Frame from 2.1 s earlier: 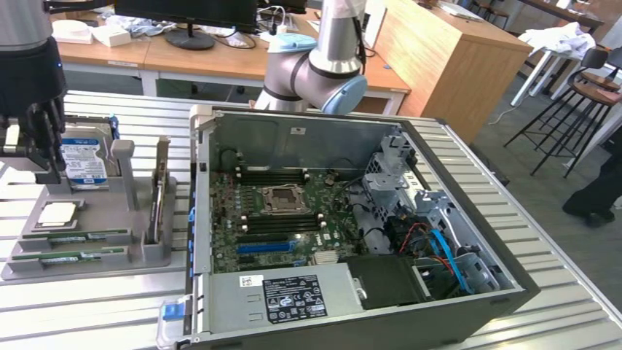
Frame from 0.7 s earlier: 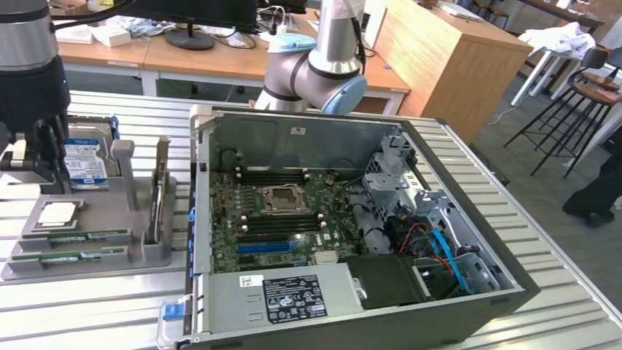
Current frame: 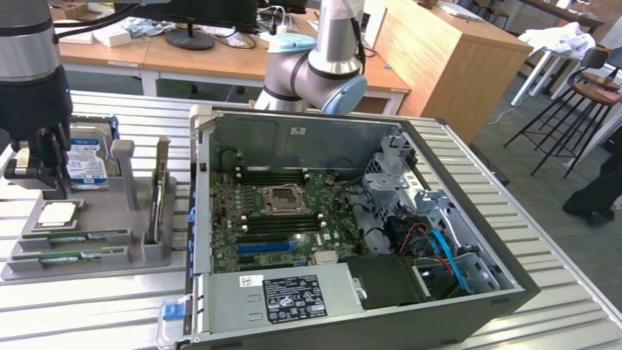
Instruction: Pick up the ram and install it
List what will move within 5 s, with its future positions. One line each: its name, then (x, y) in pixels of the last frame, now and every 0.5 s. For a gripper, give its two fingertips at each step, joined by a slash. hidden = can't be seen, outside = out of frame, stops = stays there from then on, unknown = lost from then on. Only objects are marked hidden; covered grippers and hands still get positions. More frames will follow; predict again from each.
gripper: (61, 187)/(57, 198) (62, 190)/(58, 201) (63, 193)/(59, 204) (64, 196)/(60, 207) (65, 199)/(61, 210) (66, 202)/(62, 213) (67, 204)/(63, 215) (67, 204)/(63, 215) (66, 205)/(63, 216) (65, 209)/(61, 220) (64, 211)/(60, 223)

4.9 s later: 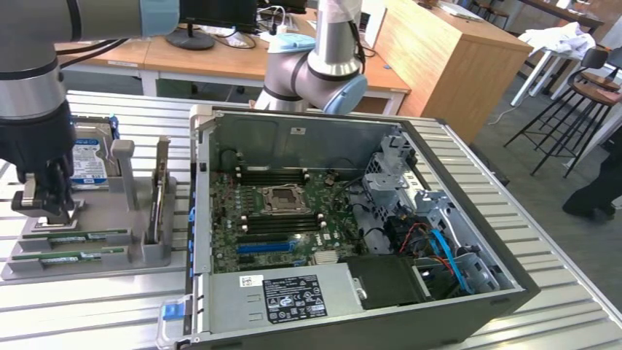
gripper: (64, 211)/(60, 222) (63, 214)/(59, 225) (62, 216)/(58, 228) (61, 218)/(58, 230) (62, 221)/(58, 233) (62, 223)/(59, 235) (61, 226)/(58, 238) (61, 227)/(58, 239) (63, 230)/(59, 242) (64, 234)/(60, 246) (65, 237)/(62, 249)

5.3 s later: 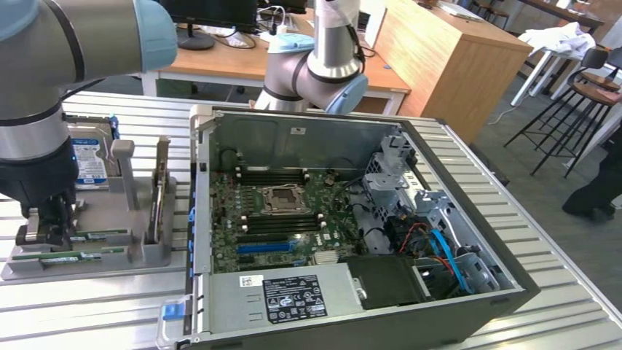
gripper: (66, 238)/(62, 250) (66, 240)/(63, 252) (67, 242)/(64, 254) (68, 244)/(65, 256) (69, 245)/(65, 257) (69, 247)/(66, 259) (69, 247)/(66, 259) (71, 248)/(68, 260) (74, 248)/(70, 259) (77, 247)/(74, 259) (81, 247)/(79, 259)

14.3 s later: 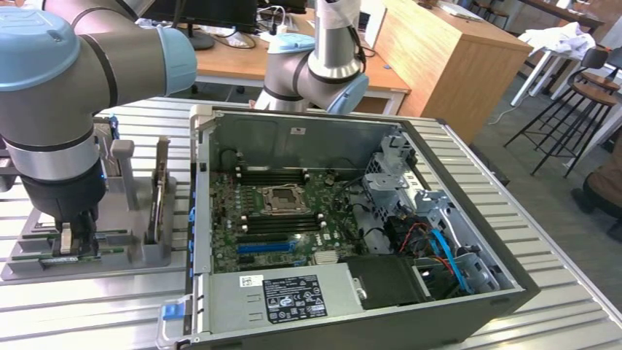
green RAM stick: (69, 258) (69, 258) (69, 258) (69, 258) (68, 256) (67, 254) (66, 252) (65, 249) (63, 242) (60, 233) (57, 224)
gripper: (88, 254)/(88, 255) (88, 254)/(88, 255) (88, 253)/(88, 255) (88, 253)/(88, 255) (88, 253)/(88, 255) (88, 253)/(88, 254) (87, 250)/(87, 251) (85, 246)/(85, 247) (83, 239)/(83, 240) (80, 231)/(80, 232) (77, 221)/(77, 222)

